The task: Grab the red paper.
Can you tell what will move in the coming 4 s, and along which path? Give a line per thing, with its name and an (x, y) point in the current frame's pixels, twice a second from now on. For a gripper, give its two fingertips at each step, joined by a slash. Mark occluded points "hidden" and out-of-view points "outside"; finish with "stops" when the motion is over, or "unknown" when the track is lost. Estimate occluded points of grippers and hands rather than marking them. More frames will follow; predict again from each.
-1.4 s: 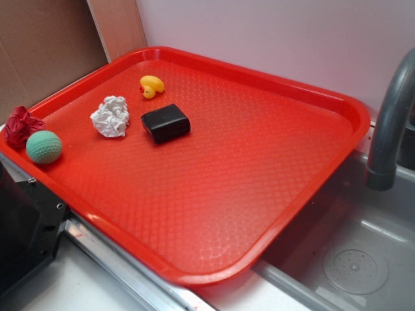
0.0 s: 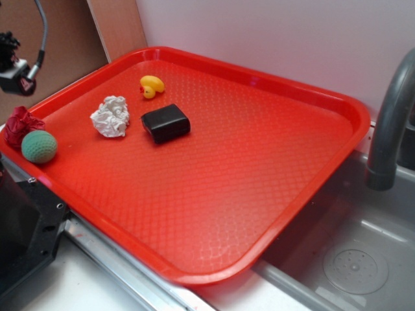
crumpled red paper: (23, 128) (27, 129) (32, 134) (37, 138) (38, 138) (39, 139) (34, 136) (10, 123) (25, 71)
green textured ball: (40, 146) (40, 146) (46, 152) (51, 155) (52, 155) (53, 156) (51, 157) (33, 158) (29, 157)
robot's right gripper: outside/(22, 88) (33, 115)/(69, 123) (51, 125)/(72, 133) (51, 77)/(72, 84) (9, 91)/(49, 101) (21, 126)/(61, 130) (26, 144)/(60, 150) outside/(25, 136) (57, 39)/(84, 45)

